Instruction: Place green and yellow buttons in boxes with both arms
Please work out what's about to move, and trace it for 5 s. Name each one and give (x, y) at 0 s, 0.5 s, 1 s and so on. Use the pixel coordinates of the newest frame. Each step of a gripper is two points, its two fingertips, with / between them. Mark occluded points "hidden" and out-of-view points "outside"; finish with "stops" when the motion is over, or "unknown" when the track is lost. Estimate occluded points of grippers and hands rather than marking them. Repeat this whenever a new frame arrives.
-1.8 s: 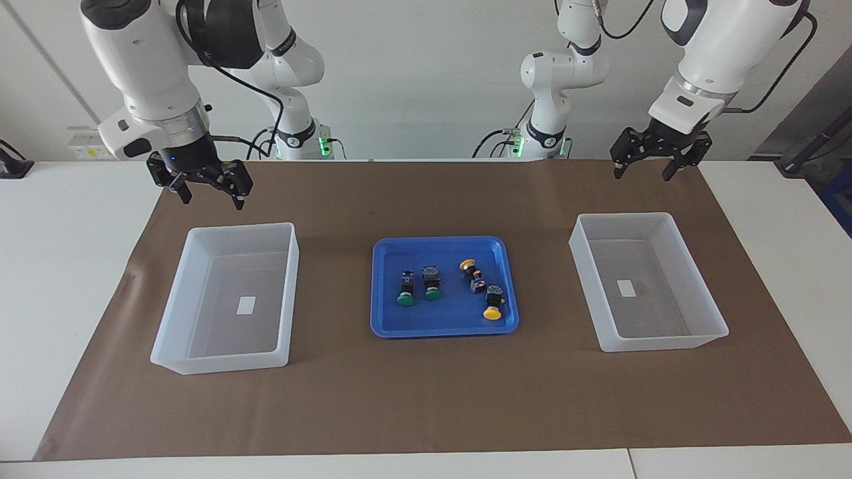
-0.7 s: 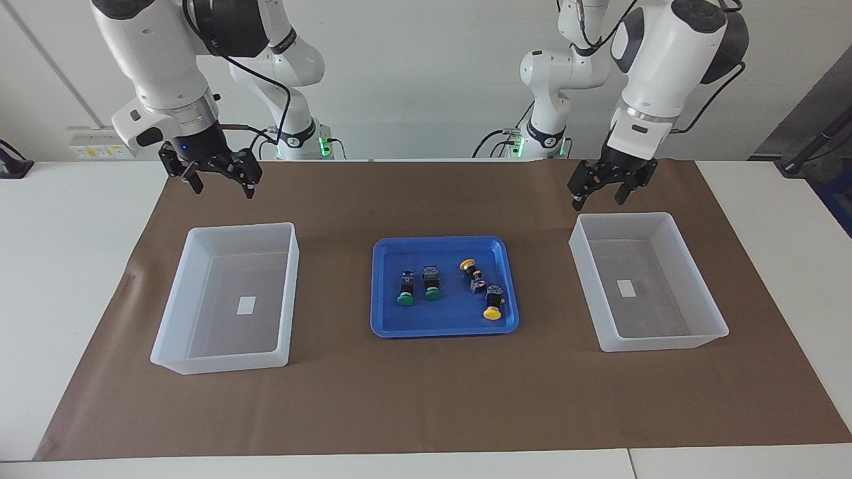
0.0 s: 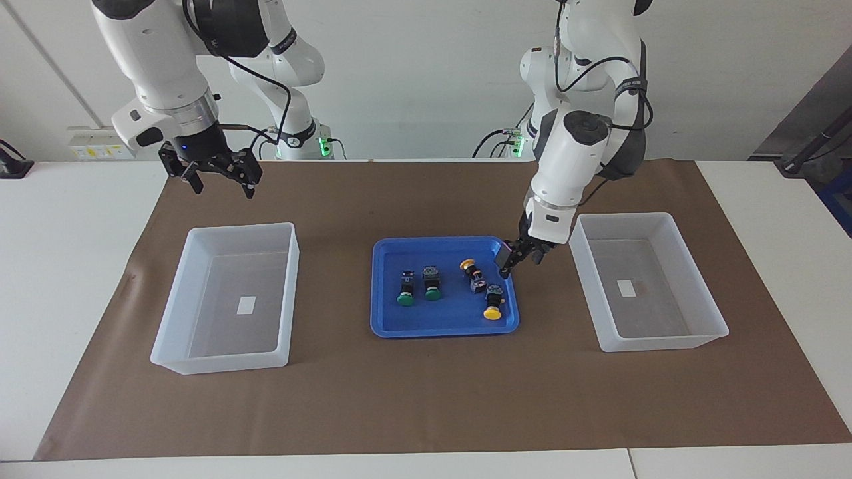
yellow push button: (473, 275) (473, 275) (473, 275) (473, 278) (509, 269) (552, 258) (628, 267) (650, 274) (635, 277) stops
robot's left gripper: (504, 276)/(534, 263) (463, 289)/(492, 274) (457, 286)/(486, 271) (460, 283)/(478, 275) (476, 280)/(486, 275) (537, 254)/(548, 249) (634, 269)/(645, 265) (645, 277)/(655, 274) (629, 279)/(641, 276) (625, 277)/(657, 270) (638, 261)/(673, 253)
robot's right gripper: (201, 190)/(249, 195) (201, 190)/(249, 195) (201, 190)/(249, 195) (201, 190)/(249, 195) (201, 190)/(249, 195) (201, 190)/(249, 195) (199, 190)/(247, 195) (201, 190)/(249, 195) (201, 190)/(248, 195) (233, 202)/(280, 206) (314, 236)/(357, 240)

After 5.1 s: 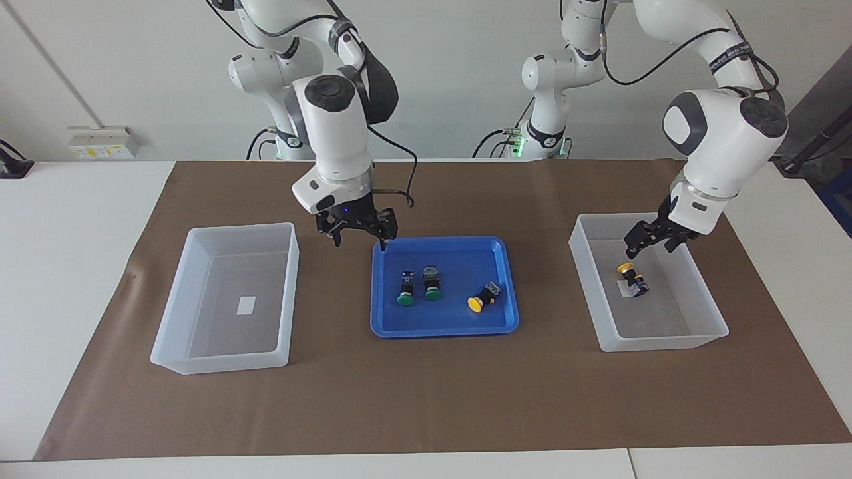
green push button: (406, 289) (406, 289) (406, 289) (406, 289) (396, 287) (344, 286) (271, 285) (234, 289) (241, 311) (240, 320) (236, 325)
robot's left gripper: (634, 256)/(670, 250) (628, 229)/(667, 222) (627, 181)/(673, 181) (631, 178)/(676, 178) (635, 177)/(680, 176) (634, 178)/(679, 177) (572, 219)/(614, 217) (518, 294)/(557, 293) (480, 295)/(518, 306) (468, 283)/(502, 298) (464, 284)/(497, 299)
robot's right gripper: (339, 244)/(380, 248) (381, 269)/(418, 271) (389, 280)/(423, 282) (396, 284)/(414, 285) (397, 283)/(410, 284) (339, 280)/(354, 281) (262, 277)/(278, 277) (225, 281)/(241, 281) (231, 307)/(245, 306) (236, 315)/(250, 314) (230, 319)/(244, 319)

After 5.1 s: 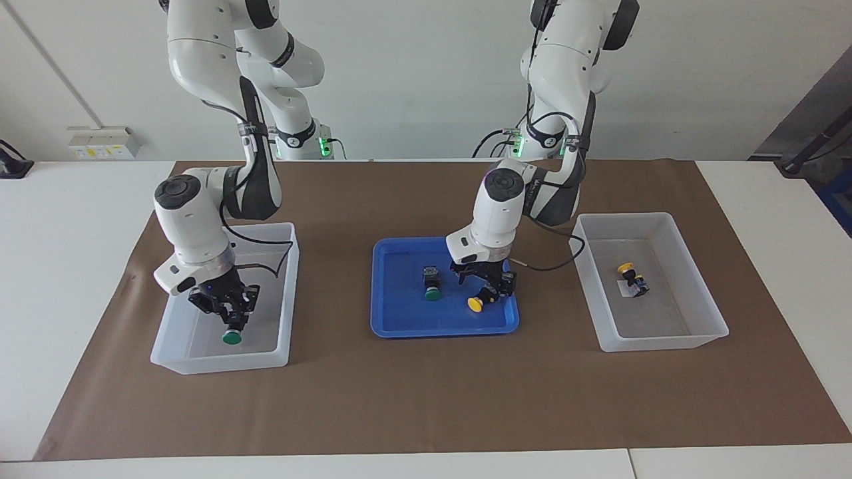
yellow push button: (485, 297) (475, 292) (514, 269) (603, 251) (634, 255) (626, 261) (613, 264) stops
green push button: (234, 326) (219, 331) stops
green push button: (431, 283) (431, 283) (431, 283) (431, 283) (431, 283) (431, 283) (431, 283) (430, 282) (360, 285) (279, 282) (250, 297)
robot's left gripper: (463, 284)/(496, 299) (468, 290)/(483, 295) (496, 268)/(514, 271) (595, 240)/(612, 239) (637, 253)/(652, 251) (614, 259)/(628, 257) (621, 261)/(653, 257) (619, 234)/(660, 234) (618, 196)/(664, 197) (625, 180)/(672, 181) (625, 180)/(672, 181)
robot's right gripper: (228, 321)/(244, 320) (204, 321)/(248, 320) (207, 287)/(254, 287) (281, 278)/(325, 278) (381, 274)/(421, 274) (407, 286)/(445, 285) (417, 289)/(451, 287) (424, 292)/(437, 292) (363, 298)/(377, 299) (271, 290)/(288, 290) (232, 295)/(248, 294)

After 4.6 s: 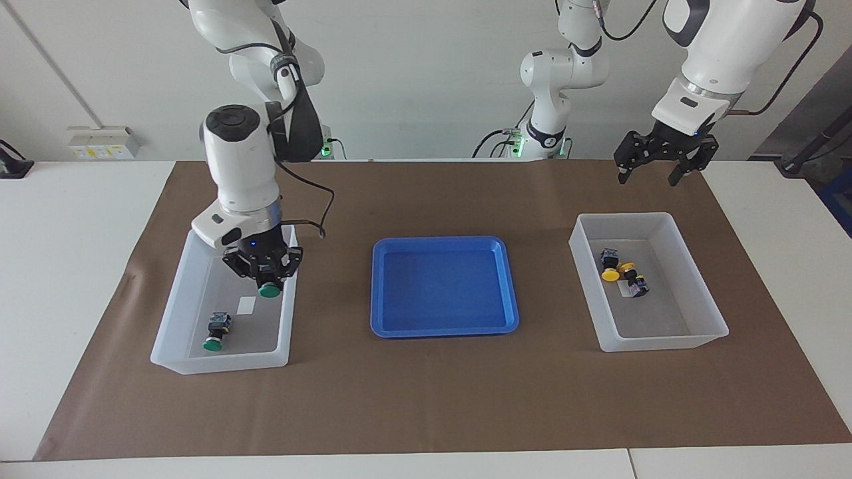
green push button: (268, 281) (247, 300) (231, 319) (233, 324) stops
robot's right gripper: (261, 288)/(277, 287) (232, 300)/(248, 299) (226, 330)/(241, 328) (218, 337)/(247, 334) (201, 317)/(245, 316) (201, 247)/(250, 250) (198, 191)/(248, 195) (199, 181)/(249, 183) (199, 181)/(249, 182) (200, 180)/(251, 181) (193, 180)/(243, 183)

